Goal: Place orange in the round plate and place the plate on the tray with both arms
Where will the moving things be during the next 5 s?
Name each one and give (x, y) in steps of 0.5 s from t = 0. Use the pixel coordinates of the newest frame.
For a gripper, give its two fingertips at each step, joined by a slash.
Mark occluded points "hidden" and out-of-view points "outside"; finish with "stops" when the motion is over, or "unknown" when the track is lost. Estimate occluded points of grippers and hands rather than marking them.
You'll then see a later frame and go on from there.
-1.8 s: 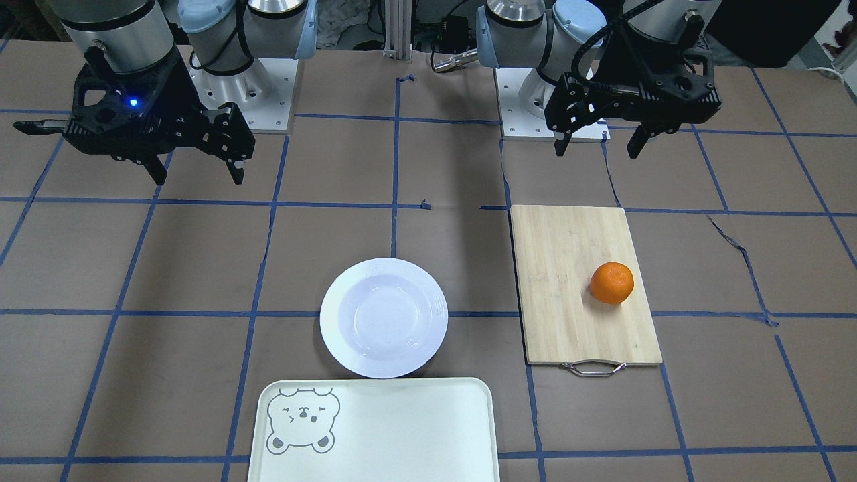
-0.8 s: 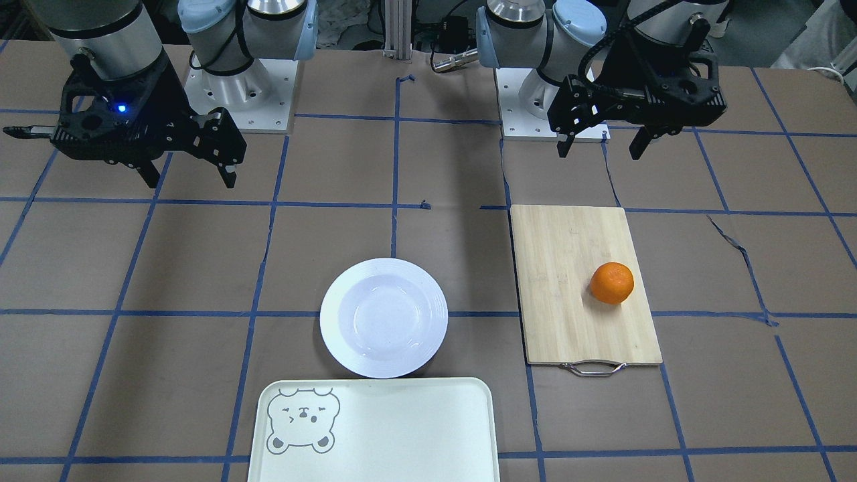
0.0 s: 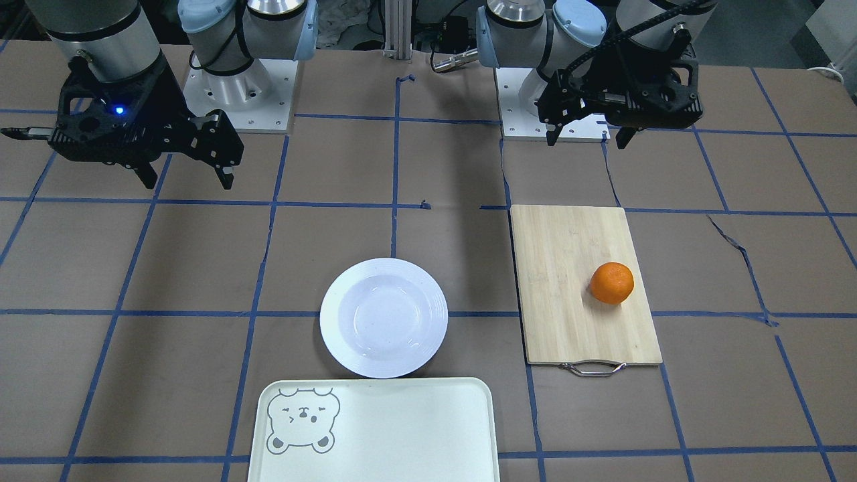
orange: (612, 283) (612, 283) (612, 283) (612, 283) (607, 287) (597, 297) (587, 307) (528, 309) (455, 309) (389, 309) (387, 310)
robot's left gripper: (616, 144)/(552, 142) (625, 159)/(560, 157) (622, 177)/(562, 177) (631, 242)/(580, 244) (638, 274)/(591, 275) (631, 282)/(594, 281) (621, 298)/(582, 298) (538, 298)/(500, 304) (439, 298)/(403, 308) (409, 300)/(373, 310) (425, 299)/(375, 309)

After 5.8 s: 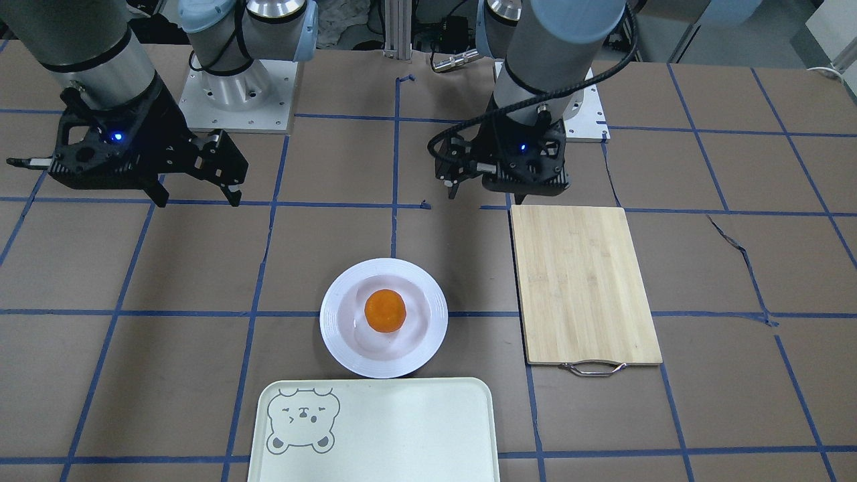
orange: (384, 311) (384, 311) (384, 311) (384, 311) (384, 311) (384, 311) (384, 311) (390, 312) (399, 316) (408, 321) (416, 327)
robot's left gripper: (514, 202)/(454, 198) (564, 178)/(500, 177) (577, 181)/(510, 177) stops
robot's right gripper: (235, 202)/(169, 203) (286, 257)/(229, 265) (332, 287)/(289, 299) (347, 300)/(311, 310) (353, 303)/(320, 309) (364, 302)/(333, 304) (365, 303)/(340, 303) (358, 304)/(349, 303) (358, 305)/(352, 304) (355, 300)/(350, 300) (354, 299)/(350, 299)

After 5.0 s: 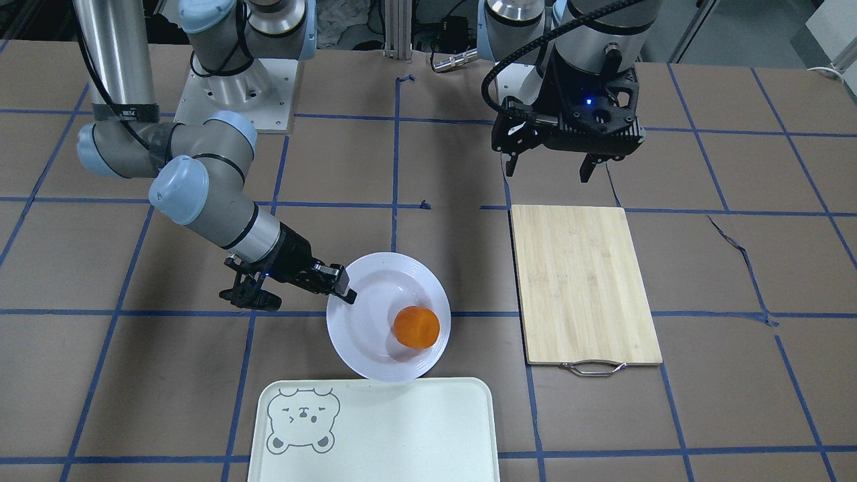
orange: (416, 327) (409, 372) (403, 418) (398, 451) (400, 453) (401, 456) (399, 456) (395, 454) stops
round white plate: (388, 316) (381, 361) (373, 405) (369, 438) (371, 444) (374, 449) stops
robot's right gripper: (354, 299)/(350, 299) (349, 297)/(345, 297) (334, 361)/(331, 361) (326, 438)/(323, 437) (335, 442)/(333, 441) (335, 440)/(331, 438) (299, 453)/(273, 438) (222, 415)/(176, 400) (199, 292)/(136, 278) (213, 192)/(141, 179) (212, 175)/(135, 170)

